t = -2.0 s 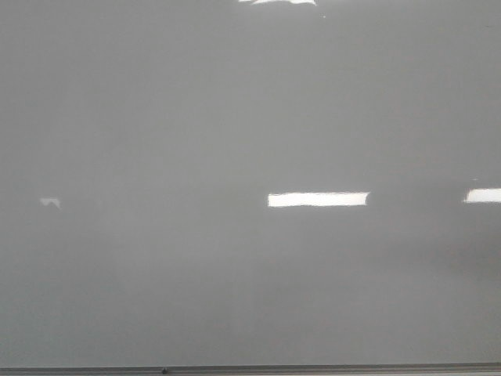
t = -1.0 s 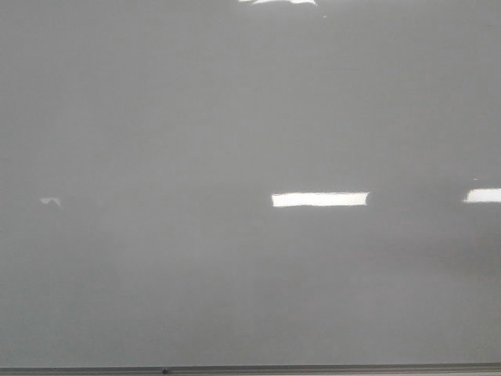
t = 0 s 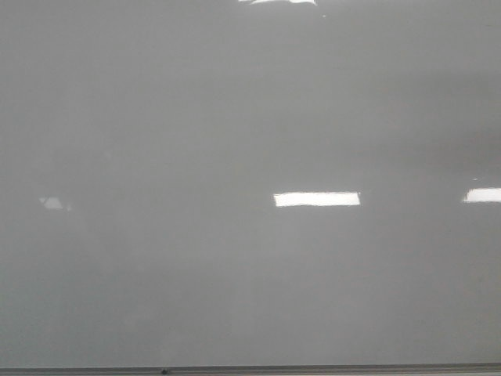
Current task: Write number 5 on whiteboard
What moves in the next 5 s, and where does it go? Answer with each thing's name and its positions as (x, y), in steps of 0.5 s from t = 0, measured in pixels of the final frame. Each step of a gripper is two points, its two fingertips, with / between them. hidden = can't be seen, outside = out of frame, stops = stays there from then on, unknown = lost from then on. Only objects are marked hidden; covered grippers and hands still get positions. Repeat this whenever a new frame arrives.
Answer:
whiteboard marker with taped pad: hidden hidden hidden hidden hidden hidden hidden hidden (84, 78) (106, 104) (117, 112)
left gripper: outside outside outside outside outside outside outside outside (67, 150)/(82, 126) (79, 192)/(98, 166) (87, 207)/(109, 179)
right gripper: outside outside outside outside outside outside outside outside outside (229, 108)/(168, 59) (233, 77)/(176, 37)

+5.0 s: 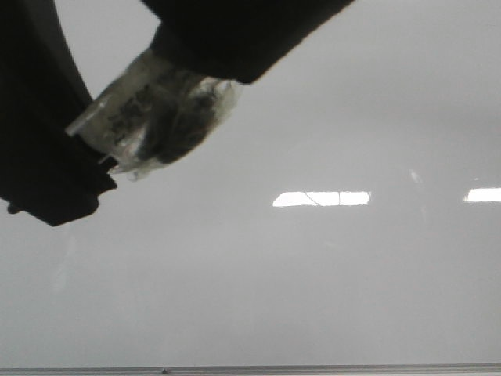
whiteboard marker with taped pad: (117, 112) (130, 100) (344, 62) (342, 41) (339, 19) (338, 2) (348, 12) (358, 21) (388, 40) (348, 92) (354, 4)
left gripper: (88, 207)/(110, 179) (95, 195)/(116, 164) (119, 217)/(152, 77) (125, 189)/(153, 89) (132, 161)/(155, 100) (137, 138)/(156, 110) stops
right gripper: (233, 75)/(177, 35) (255, 68)/(198, 24) (466, 20)/(415, 0) outside outside outside outside (395, 31)/(387, 14) (418, 53)/(412, 36) (381, 112)/(374, 94) (380, 17)/(371, 2)

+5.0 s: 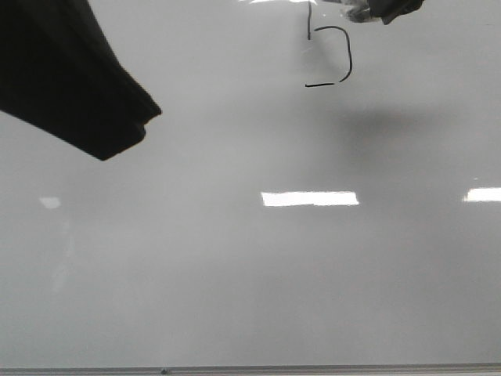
whiteboard marker with taped pad: (354, 4) (356, 5) (398, 2) (342, 14) (205, 6) (193, 3) (214, 3) (227, 2) hidden hidden hidden
left gripper: (137, 138)/(156, 110) (137, 138)/(156, 110) (137, 138)/(156, 110) (140, 92)/(153, 35) (167, 45)/(182, 14) (168, 24)/(185, 6) (163, 9)/(181, 2) (160, 0)/(179, 0) outside outside outside
right gripper: (380, 17)/(371, 2) (385, 19)/(375, 4) (424, 11)/(413, 1) (431, 33)/(406, 8) (341, 34)/(303, 7) (330, 25)/(291, 4) (339, 12)/(302, 2) (344, 5)/(309, 0) outside outside outside

